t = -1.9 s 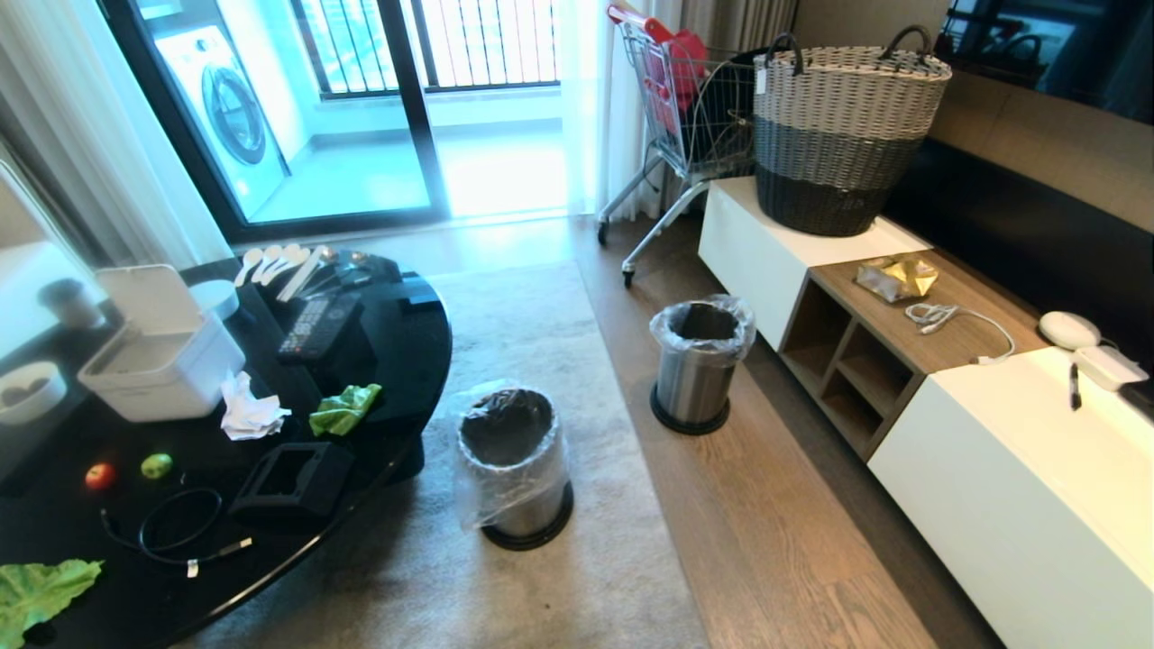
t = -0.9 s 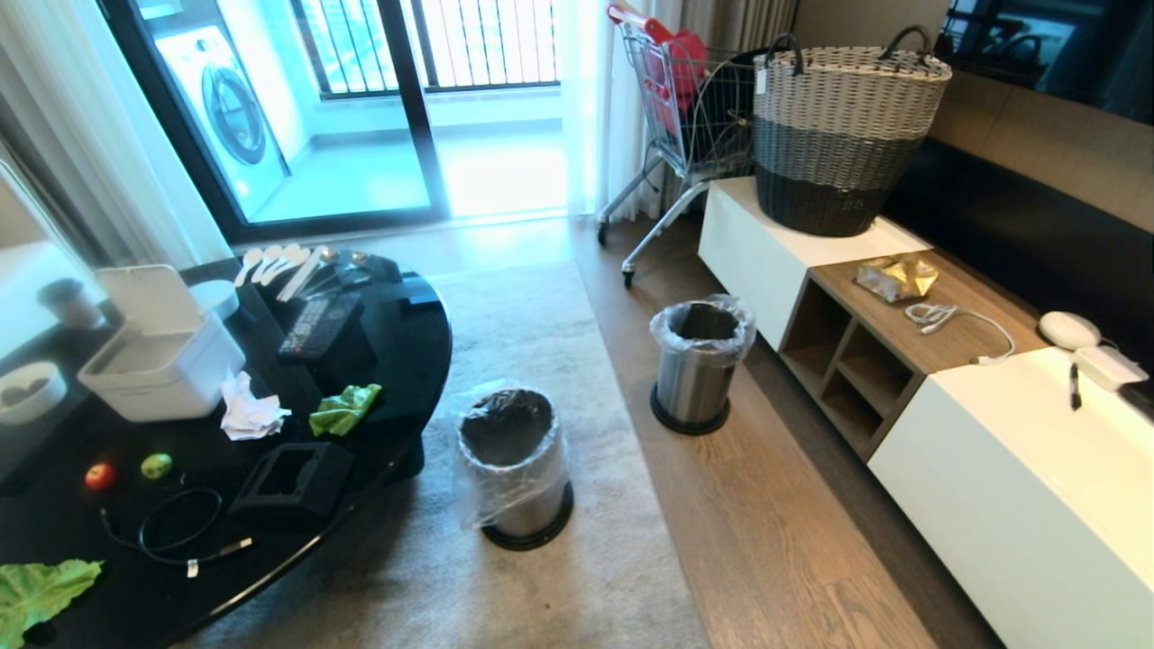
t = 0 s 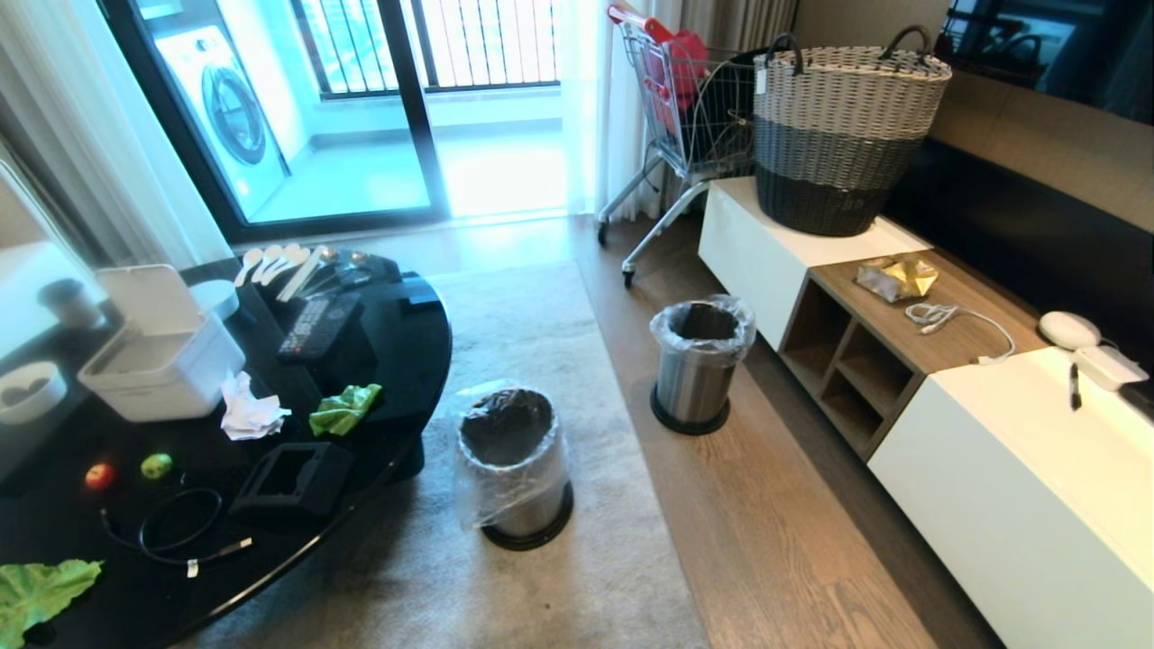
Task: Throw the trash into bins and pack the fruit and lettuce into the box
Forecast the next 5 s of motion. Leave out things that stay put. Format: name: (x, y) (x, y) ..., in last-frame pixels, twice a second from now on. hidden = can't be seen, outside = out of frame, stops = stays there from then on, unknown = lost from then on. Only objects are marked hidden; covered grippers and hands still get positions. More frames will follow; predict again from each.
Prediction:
white coiled cable: (948, 324) (948, 324) (948, 324) (948, 324) (965, 339) (996, 372) (1035, 412) (1064, 441) (1069, 447) (1069, 447) (961, 407)
crumpled gold wrapper: (896, 279) (896, 279) (896, 279) (896, 279) (910, 293) (935, 318) (966, 350) (989, 373) (993, 379) (993, 379) (891, 348)

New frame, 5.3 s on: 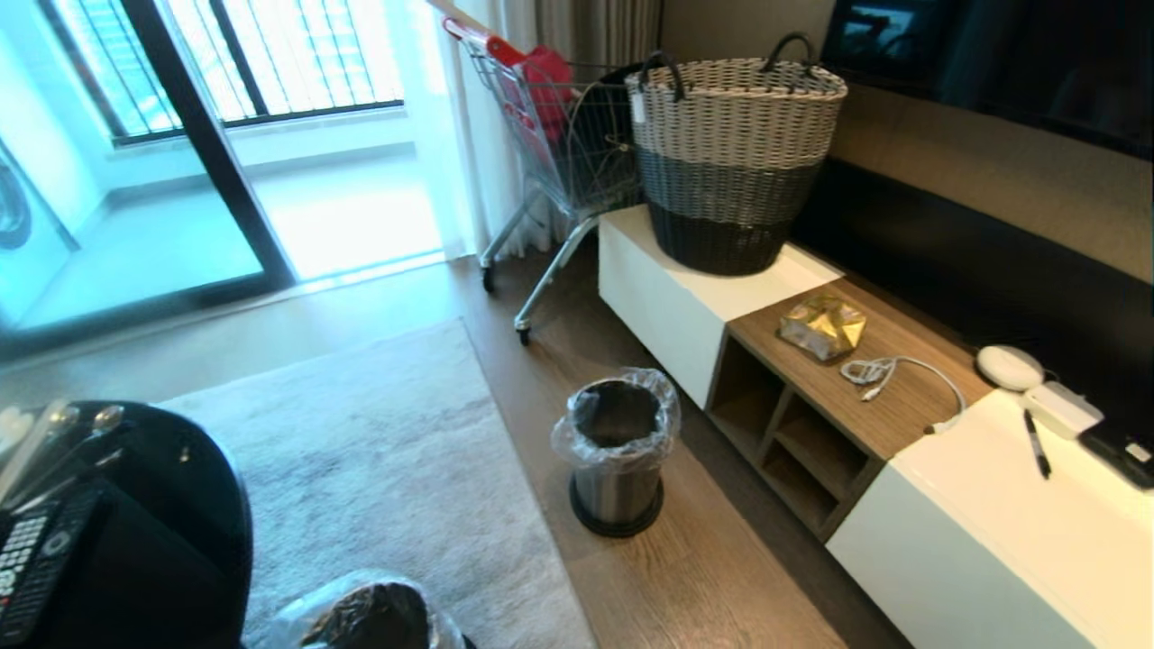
white coiled cable: (889, 380) (805, 360) (799, 359) (811, 380) (833, 422) (855, 462) (862, 474) stops
crumpled gold wrapper: (822, 328) (741, 315) (736, 314) (744, 332) (759, 364) (774, 397) (779, 407) stops

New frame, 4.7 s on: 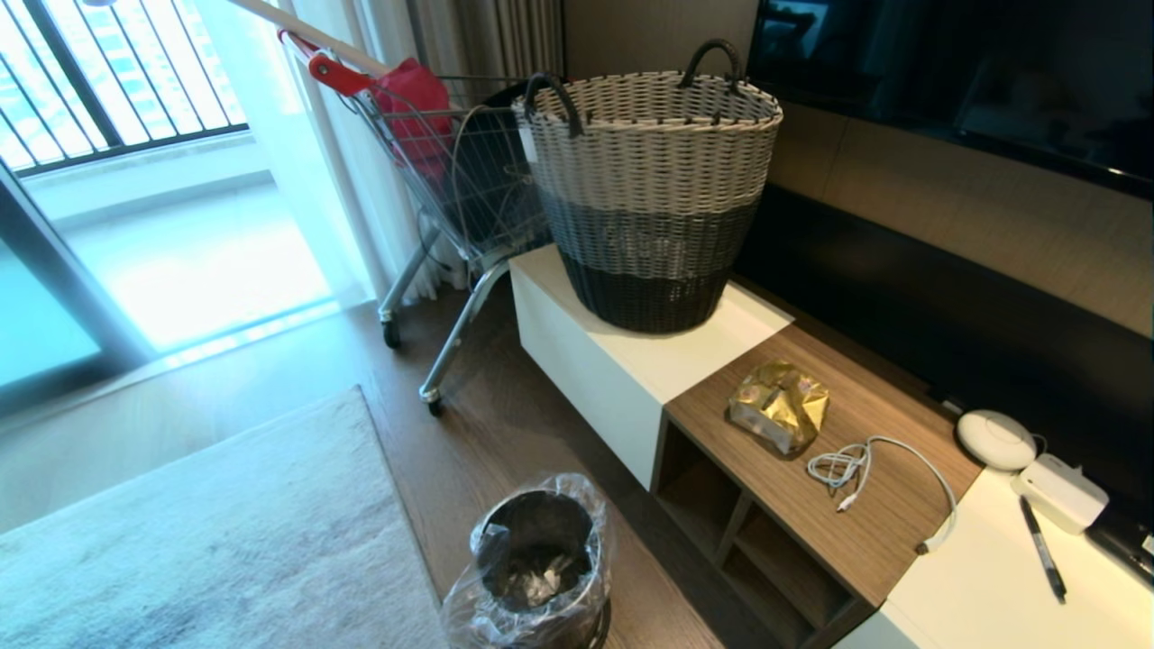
robot's right gripper: outside outside outside outside outside (1021, 485) (943, 456) (915, 464) (895, 471) (877, 448) (869, 449)

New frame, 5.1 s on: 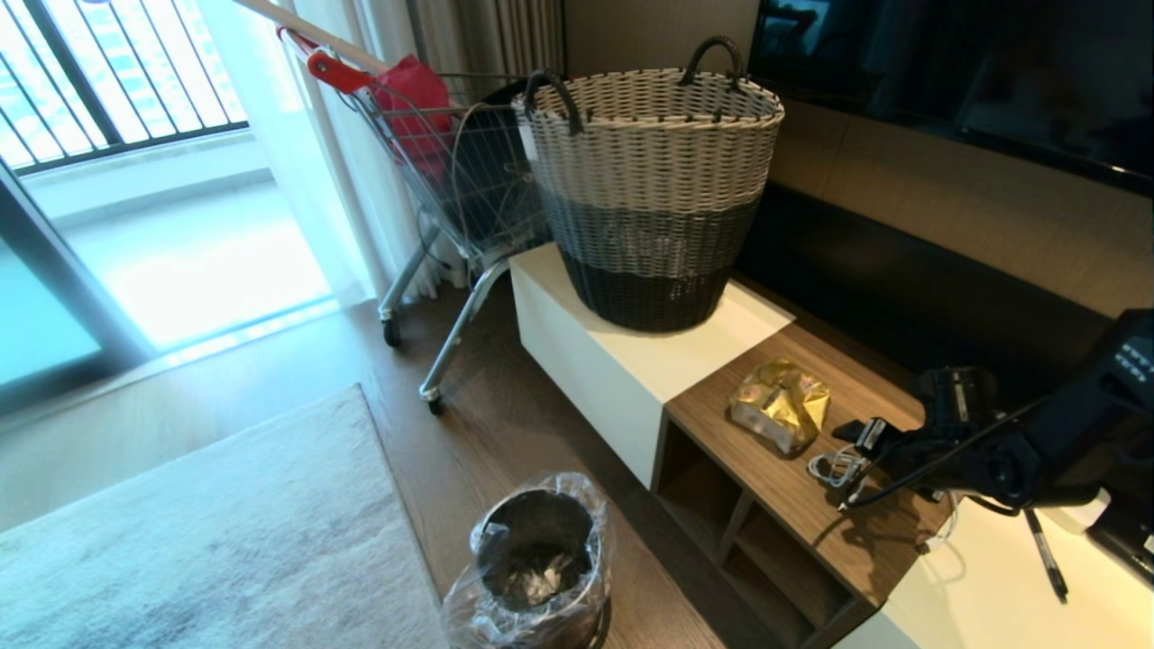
white coiled cable: (862, 474) (862, 474) (866, 475) (870, 477) (886, 474) (938, 461) (989, 449) (1058, 465) (1106, 519) (1113, 594) (1102, 629)
robot's right gripper: (866, 448) (849, 448) (848, 452) (853, 455) (864, 440) (905, 419) (990, 392) (1102, 439) outside outside outside

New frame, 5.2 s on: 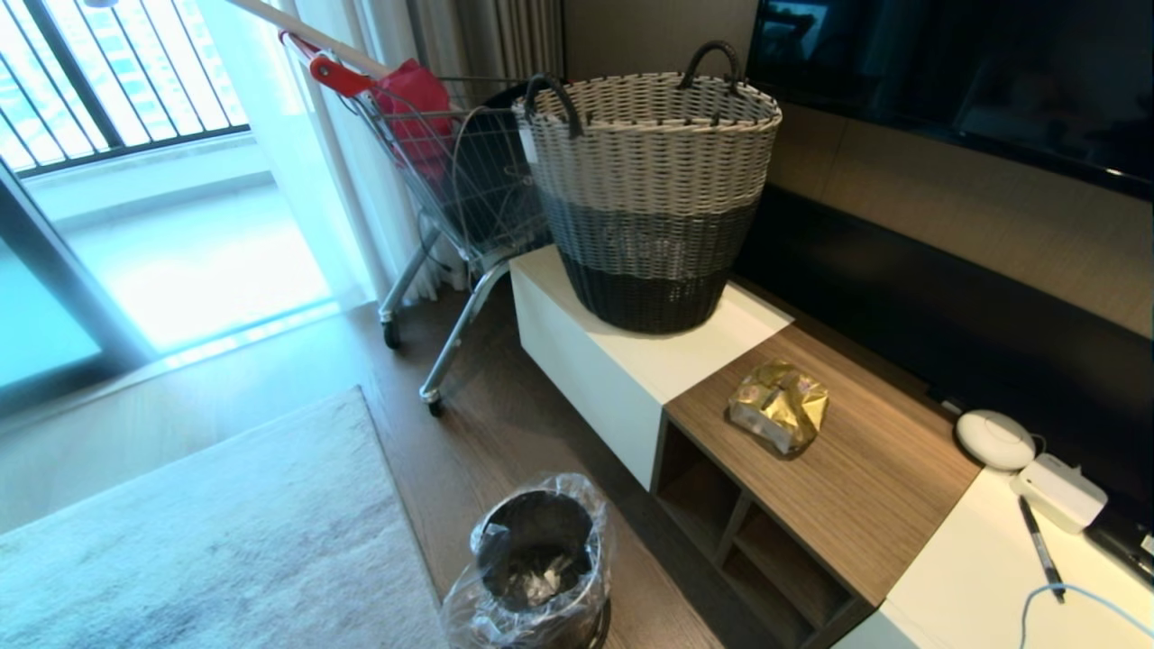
white coiled cable: (1096, 638) (1119, 633) (1113, 635) (1115, 633) (1111, 631) (1103, 630) (1109, 623) (1116, 617) (1125, 604) (1132, 593) (1130, 586)
crumpled gold wrapper: (779, 407) (779, 407) (779, 407) (782, 401) (792, 386) (808, 365) (829, 345) (859, 325) (893, 307) (917, 297) (920, 296)
robot's right gripper: (900, 538) outside stops

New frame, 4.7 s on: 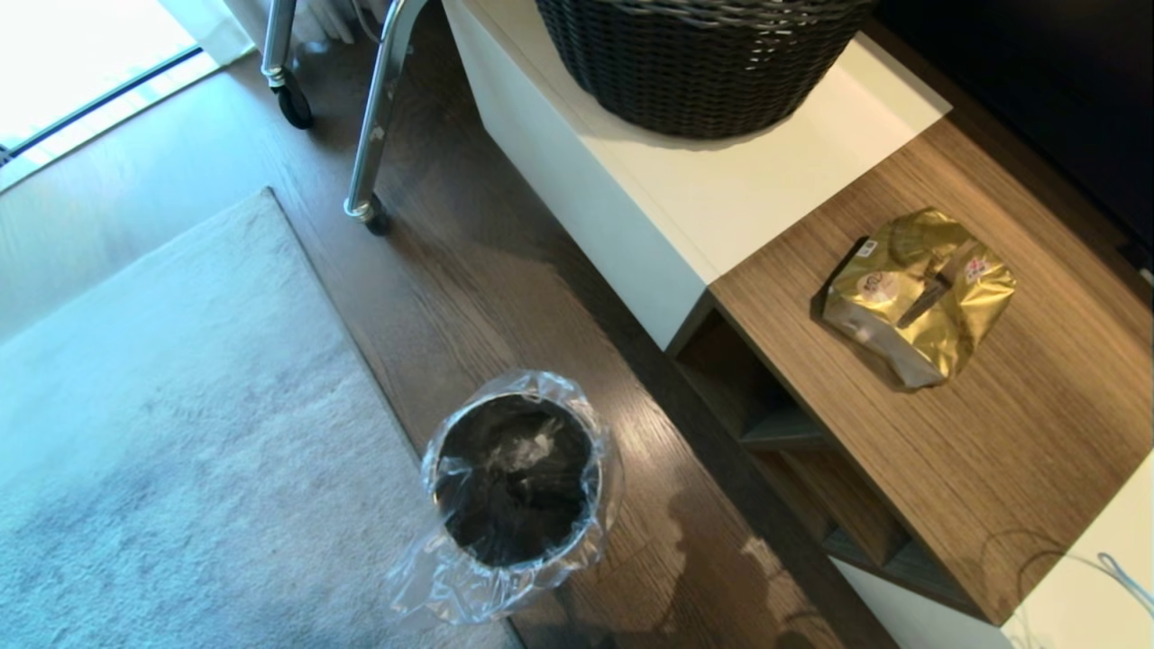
white coiled cable: (1132, 593) (1127, 580) (1106, 549) (1024, 477) (933, 399) (809, 392) (693, 419) (596, 459) (519, 520) (424, 565) (348, 577)
robot's right gripper: outside outside outside outside (1049, 363) (884, 354) (734, 398) (618, 435) (565, 493) outside outside

